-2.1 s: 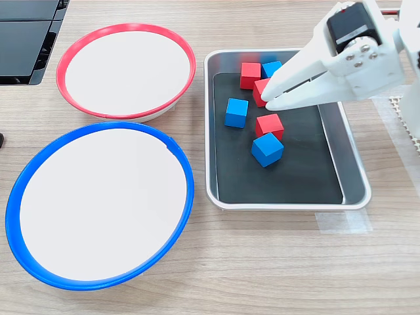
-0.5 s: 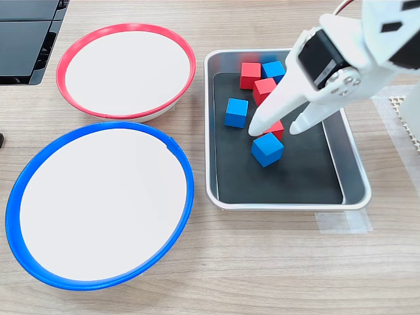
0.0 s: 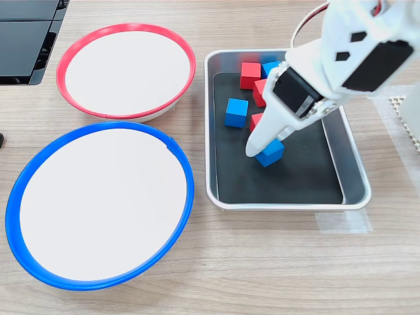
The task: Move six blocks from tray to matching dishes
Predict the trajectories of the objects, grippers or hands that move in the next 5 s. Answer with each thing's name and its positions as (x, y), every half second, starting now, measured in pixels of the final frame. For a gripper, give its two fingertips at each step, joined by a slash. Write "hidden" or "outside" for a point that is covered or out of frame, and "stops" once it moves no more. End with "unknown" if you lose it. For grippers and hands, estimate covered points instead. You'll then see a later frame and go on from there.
blue block: (268, 150) (266, 142) (136, 182) (98, 202) (95, 205) stops
red block: (263, 126) (263, 126) (263, 126) (263, 126) (242, 107) (216, 83) (190, 59) (167, 64) (145, 77) (123, 89) (123, 89)
gripper: (268, 143)/(254, 150) (263, 142)/(262, 143) (105, 176)/(100, 176) (191, 127)/(187, 128) (286, 102)/(266, 114) (277, 120)/(261, 128) (228, 87)/(227, 87) (133, 67)/(114, 60) (252, 60)/(245, 60) (270, 98)/(247, 100) (254, 115)/(239, 117)

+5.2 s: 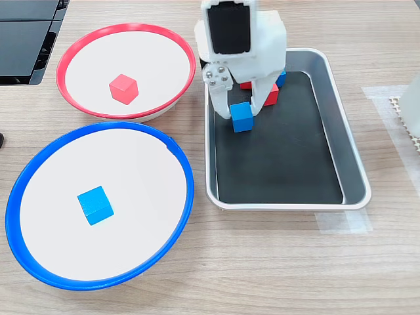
red block: (123, 89) (123, 89) (123, 89) (123, 89) (123, 89) (122, 88) (117, 84) (112, 81) stops
blue block: (241, 117) (165, 178) (103, 228) stops
red block: (265, 93) (265, 93) (265, 92) (265, 92) (266, 92) (253, 91) (186, 89) (133, 88) stops
red block: (250, 76) hidden hidden hidden hidden (250, 76) (250, 76) (250, 76) (250, 76) (250, 76) (230, 78)
gripper: (254, 117)/(252, 118) (154, 154)/(152, 154) (211, 120)/(202, 122) (287, 74)/(271, 79) (280, 87)/(263, 92) (251, 82)/(249, 83) (119, 60)/(106, 56) (223, 42)/(214, 42) (248, 59)/(238, 64) (249, 68)/(241, 77) (249, 74)/(242, 84)

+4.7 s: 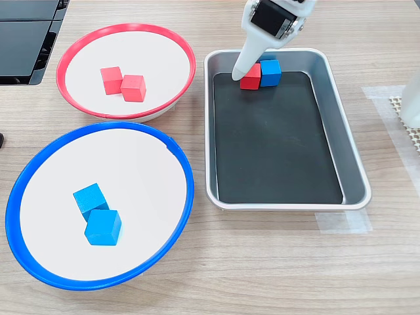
red block: (250, 76) (217, 79) (184, 82) (151, 85) (151, 85) (151, 85) (151, 85) hidden (151, 85) stops
blue block: (270, 73) (272, 74) (274, 75) (276, 77) (276, 77) (276, 77) (231, 79) (146, 135) (115, 190) (117, 202) (117, 202)
gripper: (245, 66)/(237, 75) (250, 78)/(247, 83) (164, 43)/(163, 43) (163, 44)/(138, 42) (285, 68)/(268, 69) (288, 76)/(268, 77) (260, 73)/(259, 74) (101, 145)/(90, 145) (166, 63)/(165, 62) (225, 77)/(225, 77) (252, 99)/(252, 99)

